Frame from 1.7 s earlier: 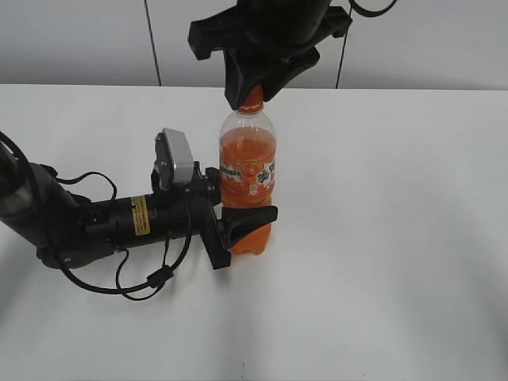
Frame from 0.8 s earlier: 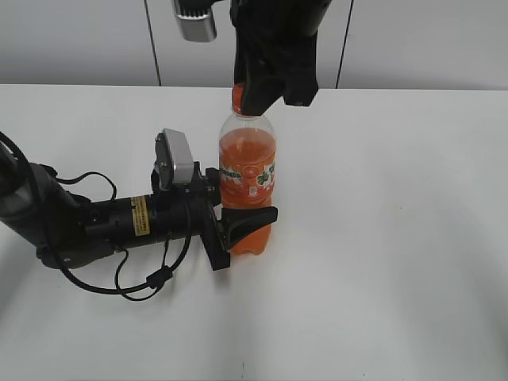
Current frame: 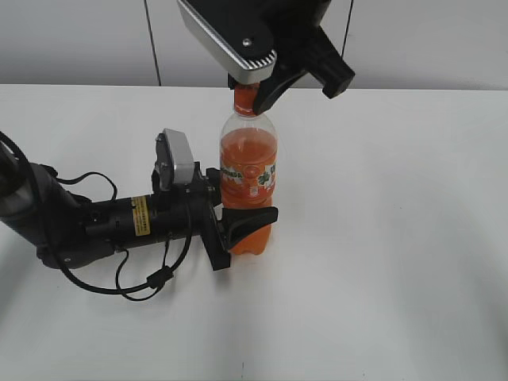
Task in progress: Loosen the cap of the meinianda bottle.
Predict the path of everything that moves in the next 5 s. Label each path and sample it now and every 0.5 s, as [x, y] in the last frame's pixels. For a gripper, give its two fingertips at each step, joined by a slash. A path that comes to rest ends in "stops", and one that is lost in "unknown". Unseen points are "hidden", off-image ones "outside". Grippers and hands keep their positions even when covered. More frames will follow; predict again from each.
robot's right gripper: [258, 107]/[239, 88] [258, 117]/[235, 81] [217, 85]/[226, 48] [230, 56]/[278, 54] [227, 81]/[273, 77] [226, 95]/[270, 90] [226, 104]/[269, 98] [226, 104]/[269, 98] [226, 93]/[269, 87] [224, 94]/[267, 87] [228, 99]/[270, 91]

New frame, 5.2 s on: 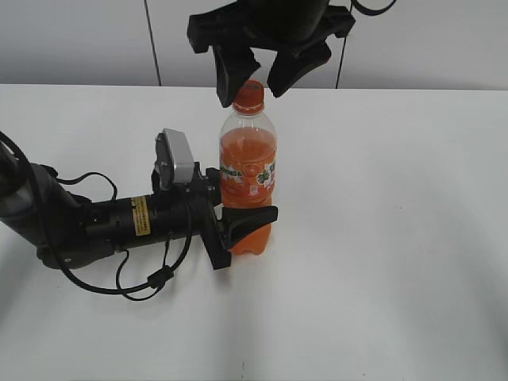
robot's right gripper: [228, 99]/[270, 92] [237, 99]/[259, 93] [238, 103]/[253, 90] [248, 108]/[245, 87] [257, 107]/[238, 88] [259, 105]/[238, 88] [258, 105]/[237, 88] [262, 114]/[232, 78] [255, 68]/[246, 21] [223, 41]/[271, 35] [239, 58]/[289, 57]

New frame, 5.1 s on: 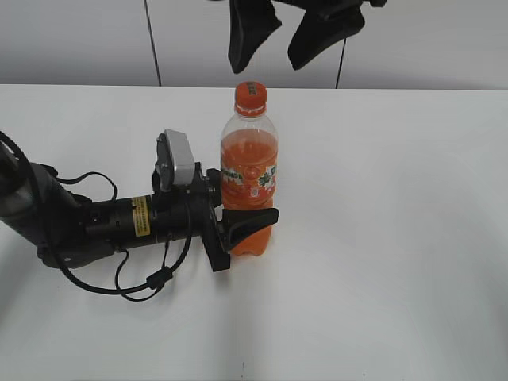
robot's right gripper: [240, 65]/[289, 63] [231, 100]/[277, 95] [231, 101]/[276, 95] [230, 108]/[274, 101] [226, 101]/[270, 95] [234, 101]/[263, 96] [241, 104]/[259, 93] [250, 109]/[247, 88] [266, 105]/[247, 86] [269, 100]/[244, 87] [270, 98]/[243, 87]

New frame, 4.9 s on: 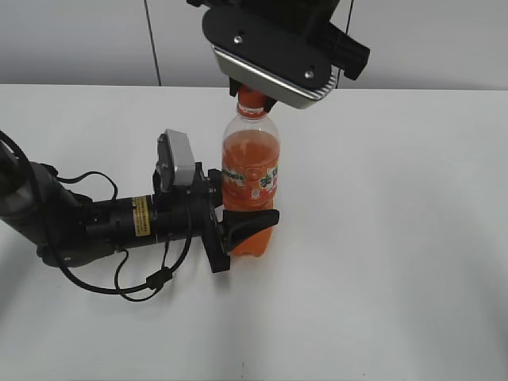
orange bottle cap: [252, 95] [252, 84] [256, 72] [260, 60] [281, 48] [371, 40] [439, 91] [434, 177] [415, 208] [412, 213] [408, 217]
robot's right gripper: [267, 98]/[241, 87] [264, 93]/[238, 79] [274, 68]/[251, 47] [266, 32]/[281, 14] [254, 48]/[280, 45] [362, 32]/[385, 33] [445, 100]/[467, 99] [415, 185]/[434, 184] [406, 210]/[423, 209] [403, 214]/[430, 212] [400, 210]/[437, 205]

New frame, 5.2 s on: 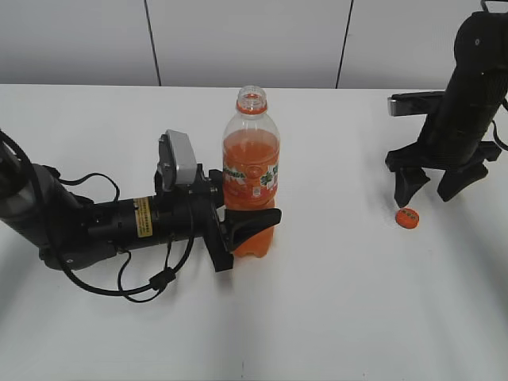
robot's left gripper: [267, 193]/[276, 215] [261, 199]/[274, 228] [265, 147]/[281, 176] [267, 98]/[284, 126] [263, 44]/[282, 74] outside outside outside/[35, 70] outside/[32, 52] outside outside
robot's right gripper: [402, 205]/[439, 199] [404, 201]/[440, 195] [404, 201]/[440, 195] [402, 199]/[438, 193] [402, 198]/[437, 191] [405, 160]/[443, 154] [420, 119]/[463, 116] [471, 125]/outside [491, 121]/outside outside outside

